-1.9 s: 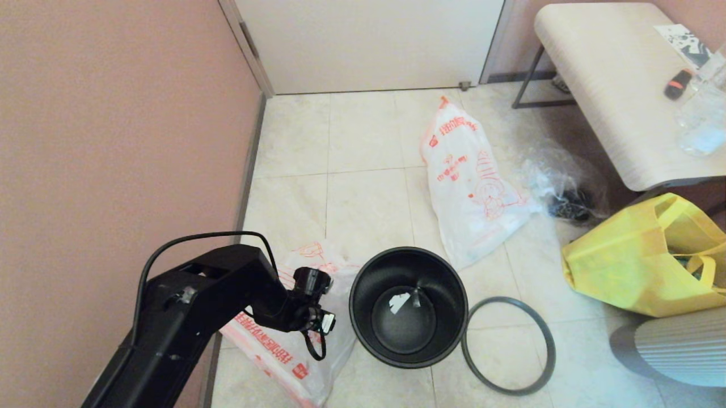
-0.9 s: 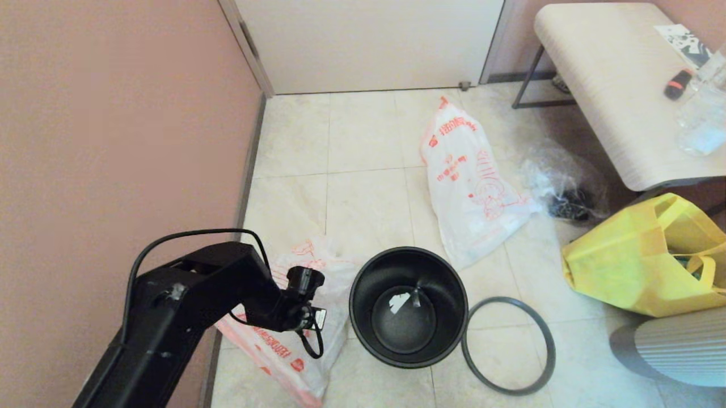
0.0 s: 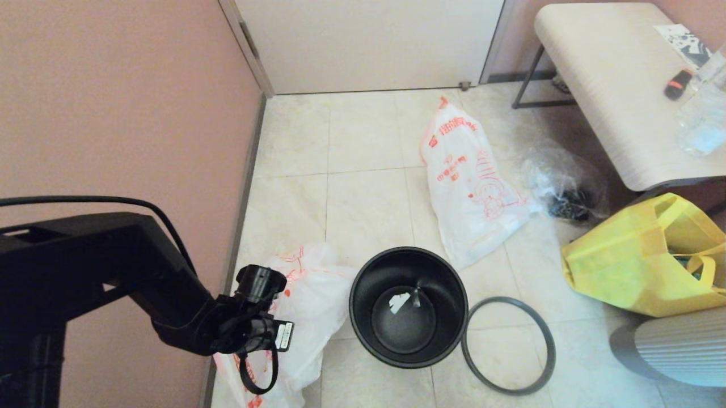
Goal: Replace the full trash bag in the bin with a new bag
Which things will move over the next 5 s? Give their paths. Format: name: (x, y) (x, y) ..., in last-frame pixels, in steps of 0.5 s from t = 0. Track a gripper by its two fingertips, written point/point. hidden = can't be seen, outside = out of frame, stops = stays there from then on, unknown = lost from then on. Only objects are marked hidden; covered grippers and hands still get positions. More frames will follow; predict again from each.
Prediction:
white plastic bag with red print: (284, 325) (286, 319) (312, 309) (341, 298) (372, 289) (420, 291) (443, 274) (464, 255) (472, 234) (468, 212) (464, 190)
robot's left gripper: (274, 334)/(275, 334) (258, 330)/(259, 330) (251, 338)/(252, 338) (281, 336)/(281, 337) (321, 305)/(322, 305) (364, 295)/(365, 296) (399, 275)/(400, 275) (422, 251)/(424, 251) (427, 209)/(428, 209) (450, 172)/(451, 171) (444, 161)/(445, 160)
robot's right gripper: outside outside outside outside outside outside outside outside outside (724, 280)/(725, 280) (598, 259)/(613, 254)

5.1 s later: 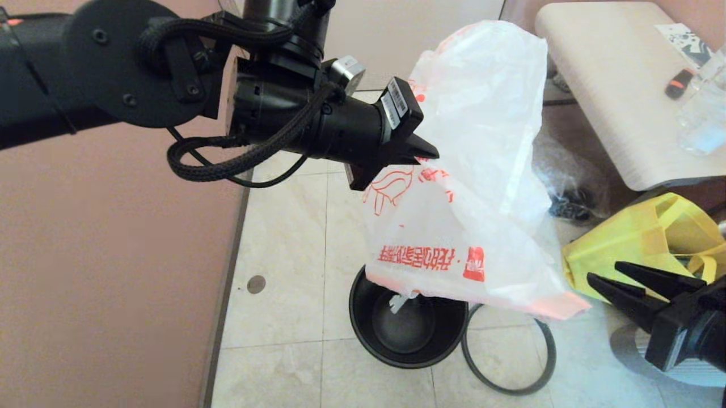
white plastic bag with red print: (463, 184) (442, 182) (449, 181) (438, 182) (428, 186) (419, 192) (423, 206) (451, 246) (508, 278) (532, 304) (542, 324)
robot's left gripper: (437, 157)/(438, 156) (431, 156)/(432, 155) (429, 154)/(430, 153) (423, 152)/(424, 151) (416, 152)/(417, 151) (411, 152)/(412, 151) (413, 172)/(414, 171) (393, 186)/(426, 157) (346, 204)/(389, 176) (355, 189)/(396, 161) (364, 187)/(403, 162)
robot's right gripper: (589, 272)/(617, 261) (581, 320)/(629, 284) (527, 306)/(582, 263) (507, 246)/(569, 215) (484, 215)/(547, 191) (475, 207)/(529, 189) (499, 203)/(501, 202) (508, 217)/(510, 216) (544, 217)/(544, 217) (568, 268)/(568, 267) (611, 302)/(611, 301)

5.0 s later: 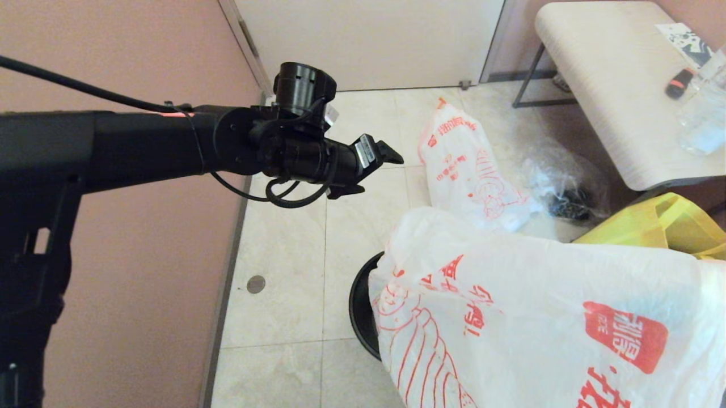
white plastic bag with red print: (542, 324) (517, 321) (492, 318) (481, 312) (483, 316) (480, 317) (472, 314) (466, 303) (461, 307) (458, 317) (457, 323)
robot's left gripper: (364, 187)/(403, 162) (397, 184)/(399, 183) (406, 246)/(407, 245) (405, 275)/(406, 275) (411, 295)/(411, 295) (404, 313)/(405, 313) (380, 301)/(381, 300) (379, 293)/(380, 293) (361, 290)/(362, 290) (325, 296)/(325, 296) (314, 280)/(315, 280)
robot's right gripper: (611, 302)/(611, 301) (578, 320)/(578, 319) (522, 250)/(523, 250) (488, 226)/(489, 226) (476, 224)/(476, 224) (471, 226)/(472, 226) (455, 224)/(456, 225) (437, 204)/(437, 204) (405, 239)/(406, 239) (402, 260)/(402, 260) (397, 301)/(398, 300)

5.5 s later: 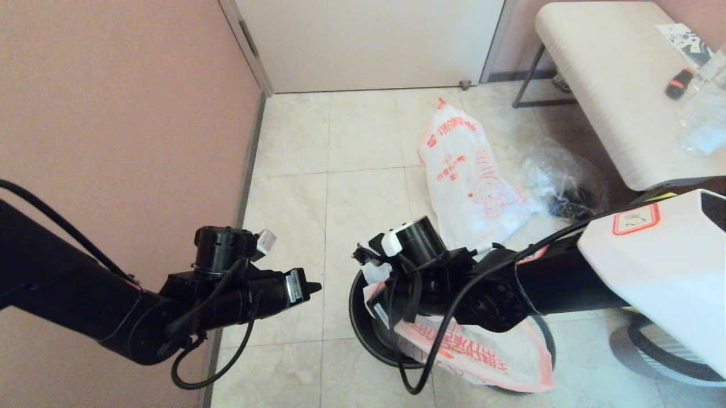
robot's left gripper: (319, 287)/(319, 287) (319, 291)/(320, 290) (319, 291)/(320, 291) (320, 292)/(321, 292) (340, 297)/(341, 297) (339, 287)/(340, 287) (328, 290)/(351, 285) (326, 298)/(357, 297) (325, 301)/(360, 301) (325, 290)/(360, 288) (326, 286)/(362, 285)
robot's right gripper: (377, 291)/(378, 291) (382, 281)/(386, 277) (376, 302)/(401, 275) (392, 307)/(431, 273) (378, 289)/(420, 255) (366, 287)/(407, 252) (362, 290)/(403, 255) (361, 290)/(401, 256) (360, 289)/(401, 255) (356, 289)/(398, 254) (350, 290)/(392, 253)

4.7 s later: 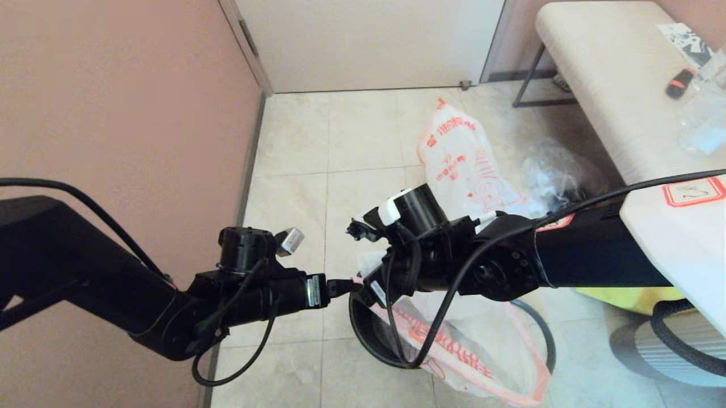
white plastic bag with red print: (453, 328) (450, 328) (449, 328) (447, 326) (439, 326) (432, 326) (425, 324) (419, 324) (413, 324) (415, 325) (413, 332)
robot's left gripper: (324, 288)/(360, 285) (331, 286)/(368, 286) (341, 282)/(375, 282) (356, 287)/(357, 287) (346, 284)/(347, 284) (340, 295)/(340, 295) (337, 290)/(338, 290) (332, 283)/(333, 283) (324, 280)/(325, 279) (323, 281)/(324, 281) (329, 320)/(330, 320)
robot's right gripper: (352, 289)/(394, 253) (344, 291)/(388, 256) (346, 285)/(392, 251) (364, 292)/(410, 259) (424, 288)/(478, 276) (481, 326)/(549, 336) (487, 358)/(554, 369) (490, 365)/(554, 379) (479, 368)/(507, 375) (509, 379)/(510, 379) (501, 357)/(502, 358)

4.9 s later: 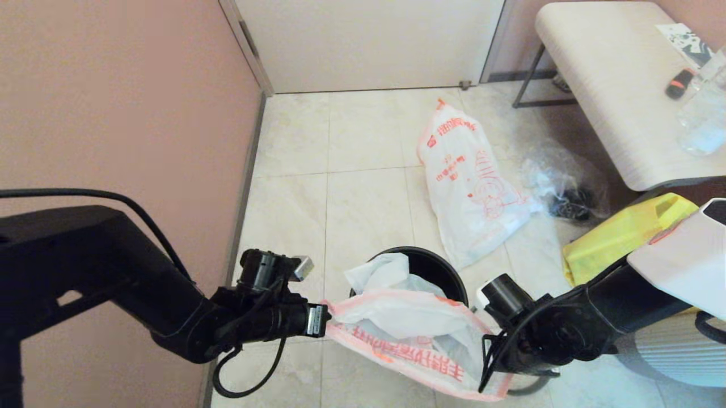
white plastic bag with red print: (414, 331) (407, 331) (404, 325) (404, 317) (406, 311) (408, 308) (408, 304) (406, 306) (403, 310) stops
robot's left gripper: (329, 315)/(330, 315) (329, 338)/(330, 339) (339, 314)/(339, 314) (341, 302)/(342, 302) (343, 296)/(343, 296) (342, 295)/(343, 295) (344, 289)/(345, 289) (330, 298)/(353, 300) (315, 306)/(351, 310) (320, 349)/(364, 349) (324, 361)/(372, 356)
robot's right gripper: (505, 359)/(506, 359) (489, 359)/(490, 359) (483, 331)/(484, 331) (486, 321)/(487, 321) (489, 309)/(490, 309) (493, 302)/(494, 303) (490, 299)/(493, 300) (472, 312)/(503, 313) (460, 320)/(502, 314) (458, 319)/(505, 313) (455, 314)/(505, 308)

